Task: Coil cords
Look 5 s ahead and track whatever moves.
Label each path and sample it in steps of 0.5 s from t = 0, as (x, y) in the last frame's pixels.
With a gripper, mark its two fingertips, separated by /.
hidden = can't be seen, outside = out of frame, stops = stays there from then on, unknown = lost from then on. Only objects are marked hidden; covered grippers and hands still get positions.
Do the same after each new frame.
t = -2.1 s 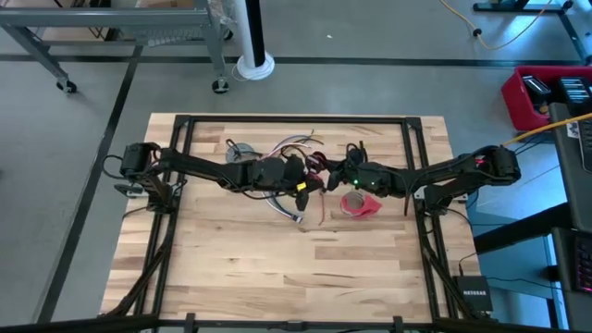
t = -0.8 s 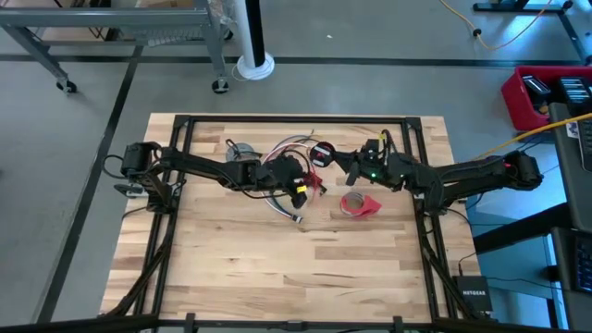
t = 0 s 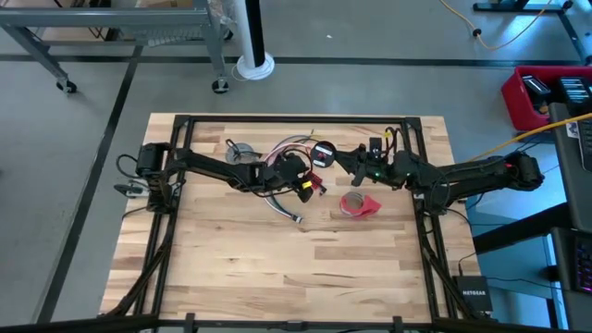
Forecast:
black spool of red wire: (323, 154) (323, 154) (322, 152) (322, 149) (320, 148) (317, 157) (314, 168) (315, 175) (314, 177) (312, 177) (311, 171)
robot's left gripper: (310, 169)/(315, 175) (313, 170)/(316, 174) (315, 177)/(315, 178) (320, 197)/(320, 197) (325, 205)/(325, 205) (331, 205)/(331, 205) (327, 201)/(327, 201) (319, 180)/(319, 180) (308, 176)/(308, 176) (298, 167)/(298, 167) (294, 175)/(294, 175)
robot's right gripper: (330, 152)/(330, 152) (330, 152)/(330, 152) (333, 146)/(333, 146) (332, 143)/(332, 142) (328, 147)/(328, 147) (326, 156)/(326, 156) (323, 166)/(324, 166) (323, 173)/(323, 172) (320, 175)/(320, 175) (319, 176)/(319, 176) (318, 166)/(318, 166)

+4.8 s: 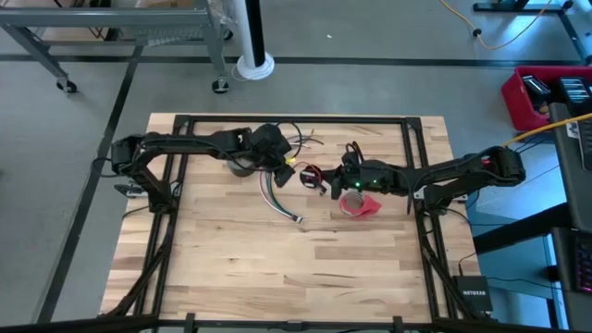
black spool of red wire: (311, 177) (311, 165) (311, 159) (312, 154) (316, 147) (318, 141) (320, 140) (316, 146) (309, 157) (308, 159) (309, 165)
robot's left gripper: (294, 171)/(294, 171) (295, 177)/(295, 177) (299, 181)/(300, 182) (299, 184)/(300, 186) (299, 185)/(300, 187) (300, 185)/(300, 185) (305, 186)/(305, 186) (316, 192)/(316, 192) stops
robot's right gripper: (317, 174)/(318, 173) (318, 161)/(318, 161) (318, 158)/(318, 158) (320, 152)/(320, 152) (323, 145)/(323, 145) (327, 140)/(328, 140) (330, 137)/(330, 137) (323, 146)/(323, 146) (316, 156)/(317, 156) (315, 157)/(316, 157) (317, 162)/(317, 162)

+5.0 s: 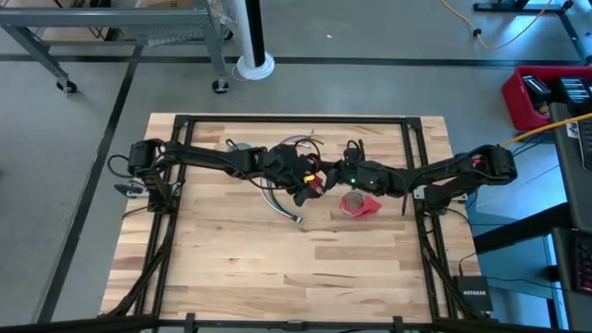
black spool of red wire: (309, 166) (309, 169) (308, 169) (311, 166) (316, 161) (320, 156) (325, 147) (323, 147) (316, 152) (312, 159) (311, 165)
robot's left gripper: (319, 196)/(319, 196) (308, 201)/(308, 201) (306, 200)/(306, 200) (299, 198)/(299, 198) (290, 187)/(290, 187) (289, 195)/(289, 195) (305, 197)/(305, 197) (316, 196)/(316, 196) (326, 193)/(326, 193) (324, 194)/(324, 194) (324, 186)/(324, 186)
robot's right gripper: (317, 162)/(317, 162) (317, 166)/(317, 166) (316, 166)/(316, 166) (314, 165)/(314, 165) (319, 164)/(319, 164) (329, 152)/(329, 152) (335, 142)/(335, 142) (332, 143)/(332, 143) (325, 146)/(325, 146) (319, 155)/(319, 155) (317, 162)/(318, 162)

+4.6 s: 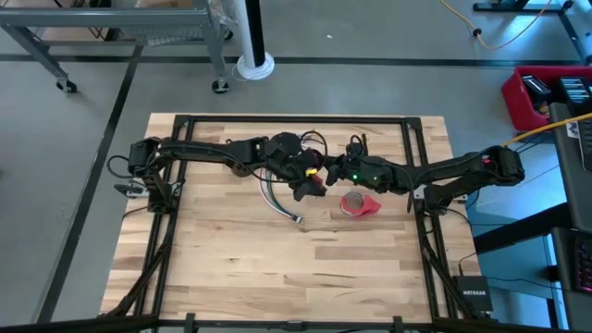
black spool of red wire: (312, 160) (311, 166) (309, 172) (308, 177) (310, 181) (311, 183) (311, 184) (311, 190) (312, 196) (311, 190) (310, 174)
robot's left gripper: (324, 194)/(324, 194) (324, 184)/(324, 184) (322, 175)/(322, 175) (310, 170)/(310, 170) (297, 172)/(297, 172) (296, 174)/(296, 174) (296, 175)/(297, 177) (289, 176)/(290, 178) (289, 184)/(289, 186) (304, 180)/(302, 183) (322, 177)/(322, 180)
robot's right gripper: (318, 156)/(318, 156) (317, 163)/(317, 163) (314, 169)/(315, 169) (315, 173)/(315, 173) (315, 176)/(315, 176) (317, 177)/(317, 177) (316, 177)/(316, 177) (316, 179)/(316, 179) (317, 191)/(317, 191) (316, 184)/(316, 184) (318, 165)/(318, 165)

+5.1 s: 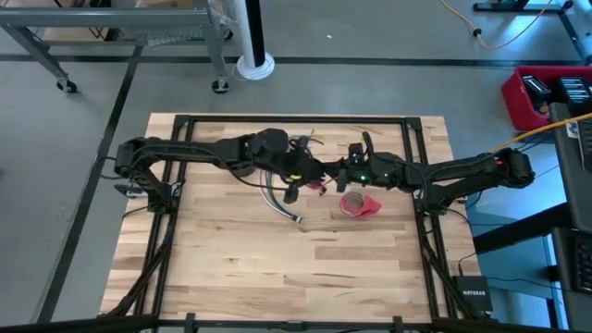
robot's left gripper: (325, 175)/(324, 178) (328, 175)/(326, 185) (332, 167)/(332, 178) (333, 166)/(333, 173) (334, 167)/(334, 168) (335, 161)/(335, 161) (321, 152)/(321, 152) (315, 153)/(315, 153) (305, 148)/(305, 148) (299, 152)/(300, 153) (299, 156)/(300, 158)
robot's right gripper: (318, 165)/(318, 165) (319, 160)/(319, 160) (318, 156)/(318, 155) (317, 156)/(317, 156) (317, 157)/(317, 157) (315, 162)/(315, 162) (316, 165)/(316, 165) (317, 164)/(317, 164) (317, 163)/(317, 163) (321, 159)/(321, 159) (322, 153)/(322, 153)

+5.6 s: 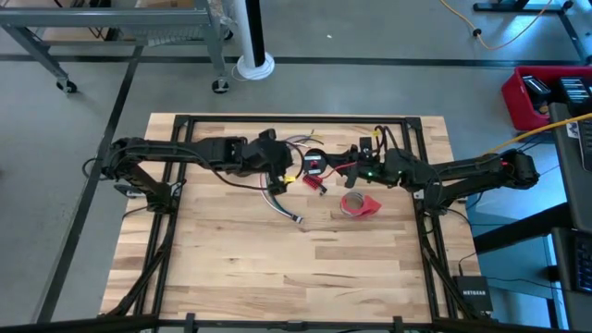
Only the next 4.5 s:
robot's left gripper: (293, 159)/(293, 161) (304, 176)/(304, 179) (328, 173)/(328, 176) (328, 173)/(329, 180) (331, 165)/(333, 176) (332, 167)/(333, 178) (333, 168)/(333, 171) (333, 167)/(333, 168) (330, 158)/(330, 158) (320, 152)/(320, 152)

